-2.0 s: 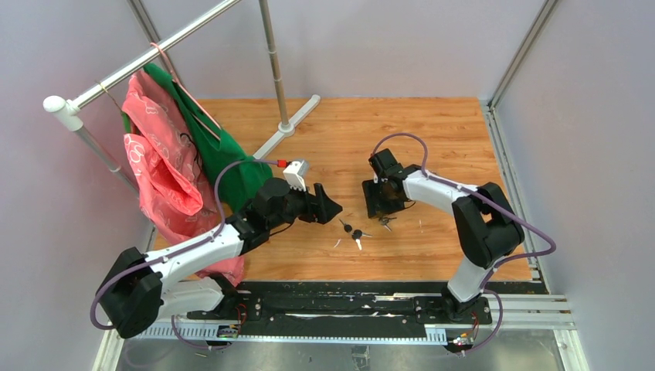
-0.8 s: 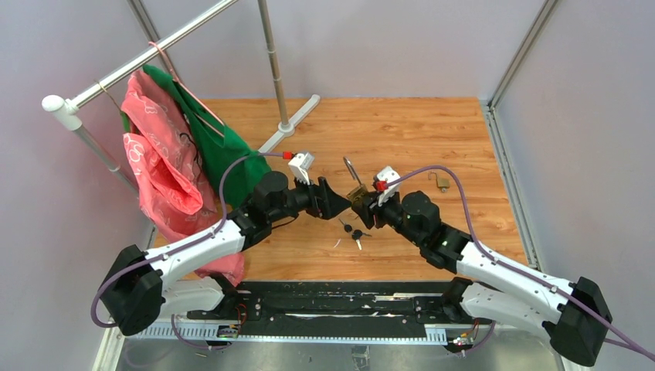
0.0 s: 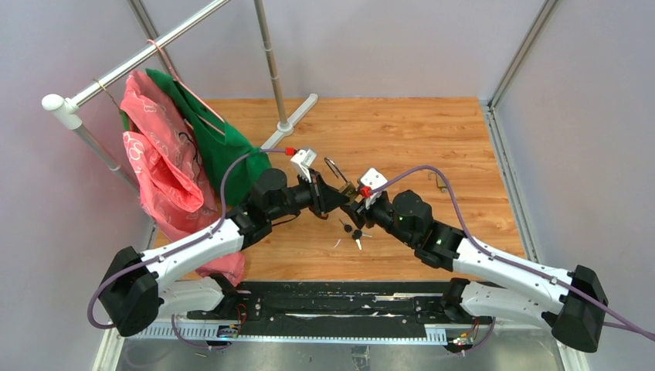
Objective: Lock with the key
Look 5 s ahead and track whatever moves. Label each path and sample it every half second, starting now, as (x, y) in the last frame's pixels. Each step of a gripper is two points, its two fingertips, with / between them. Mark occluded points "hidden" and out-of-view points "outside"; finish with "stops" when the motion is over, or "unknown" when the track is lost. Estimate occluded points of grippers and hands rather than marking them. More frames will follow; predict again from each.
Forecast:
large brass padlock: (344, 183) (344, 197) (344, 206) (343, 210) (341, 216) (336, 222) (330, 229) (323, 237) (317, 240) (315, 243) (314, 246)
green garment: (219, 147) (227, 149) (231, 151) (229, 153) (224, 159) (222, 161) (223, 160) stops
robot's left gripper: (347, 195)/(347, 196) (345, 211)/(345, 212) (345, 219)/(345, 220) (341, 206)/(346, 227) (325, 185)/(332, 215) (329, 192)/(330, 211) (328, 210)/(328, 210) (313, 234)/(313, 234) (312, 236)/(312, 236) (314, 233)/(314, 233) (312, 242)/(312, 242)
robot's right gripper: (342, 203)/(354, 190) (353, 216)/(359, 198) (346, 219)/(347, 215) (348, 223)/(349, 219) (350, 225)/(350, 221) (346, 233)/(346, 228) (340, 230)/(340, 226) (323, 246)/(324, 243) (319, 247)/(319, 243) (318, 248)/(320, 238) (314, 245)/(315, 230)

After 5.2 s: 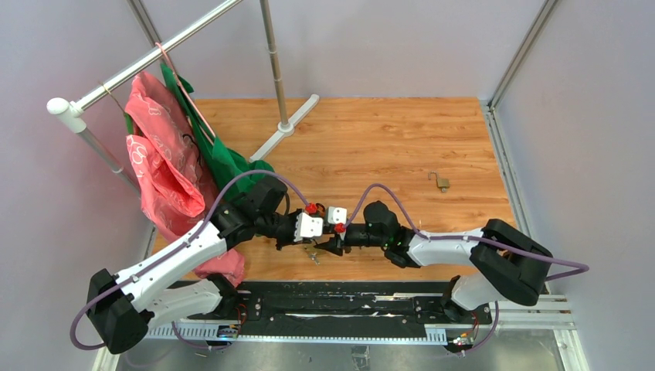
large brass padlock: (313, 247) (316, 246) (319, 244) (320, 243) (320, 245) (321, 244) (322, 242) stops
robot's right gripper: (314, 244)/(315, 233) (315, 240)/(315, 240) (320, 237)/(320, 237) (320, 248)/(326, 225) (319, 255)/(321, 239) (321, 246)/(322, 242) (322, 243)/(323, 239) (321, 247)/(325, 229) (324, 235)/(324, 233) stops

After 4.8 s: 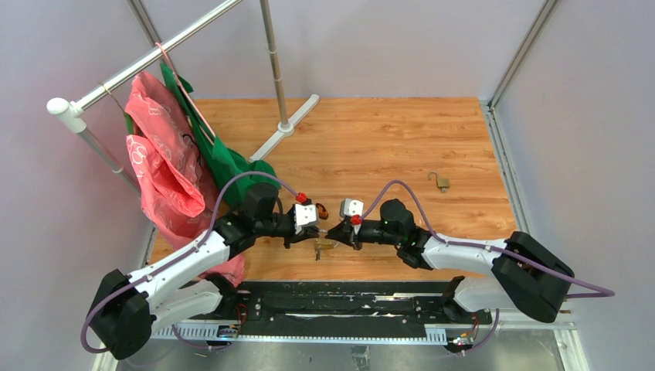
large brass padlock: (325, 241) (328, 239) (336, 237) (337, 237) (335, 237) (334, 237) (334, 237) (336, 236) (338, 234) stops
robot's left gripper: (319, 235)/(319, 235) (322, 235)/(322, 235) (332, 231)/(332, 231) (332, 230)/(332, 230) (329, 233)/(329, 233) (328, 234)/(328, 234) (326, 232)/(326, 232) (331, 229)/(331, 229) (330, 218)/(332, 238) (319, 214)/(328, 236) (294, 203)/(310, 224)
robot's right gripper: (326, 233)/(326, 232) (329, 231)/(329, 231) (340, 226)/(340, 226) (340, 225)/(340, 224) (336, 250)/(342, 231) (332, 245)/(333, 240) (332, 245)/(333, 241) (336, 242)/(337, 238) stops

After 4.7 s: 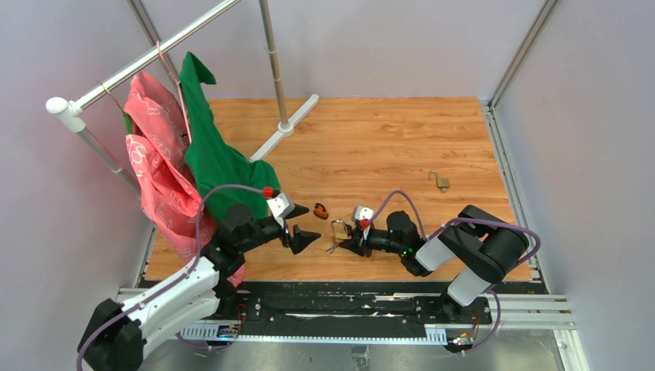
large brass padlock: (341, 233) (334, 227) (330, 224) (328, 223) (327, 226) (327, 229) stops
robot's left gripper: (308, 210)/(320, 233) (295, 207)/(310, 227) (299, 210)/(313, 230) (311, 215)/(318, 233) (312, 212)/(319, 229) (317, 220)/(319, 227) (319, 222)/(319, 222) (321, 220)/(321, 220) (319, 223)/(319, 223) stops
robot's right gripper: (339, 242)/(340, 238) (334, 238)/(335, 234) (329, 232)/(330, 228) (329, 232)/(330, 228) (328, 235)/(329, 231) (327, 238)/(328, 234) (326, 238)/(327, 234) (326, 237)/(327, 233) (325, 238)/(327, 226) (328, 238)/(330, 226) (333, 237)/(334, 234)

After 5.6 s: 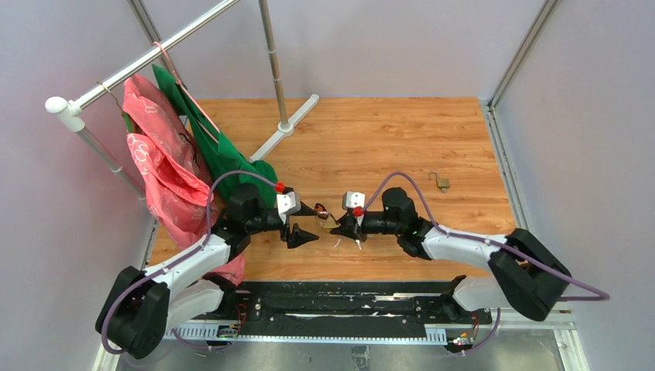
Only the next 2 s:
large brass padlock: (327, 222) (325, 209) (322, 199) stops
robot's left gripper: (315, 213)/(319, 236) (322, 211)/(323, 228) (323, 203)/(327, 221) (326, 207)/(326, 210) (325, 204)/(326, 212)
robot's right gripper: (330, 228)/(331, 226) (327, 216)/(327, 214) (320, 208)/(321, 206) stops

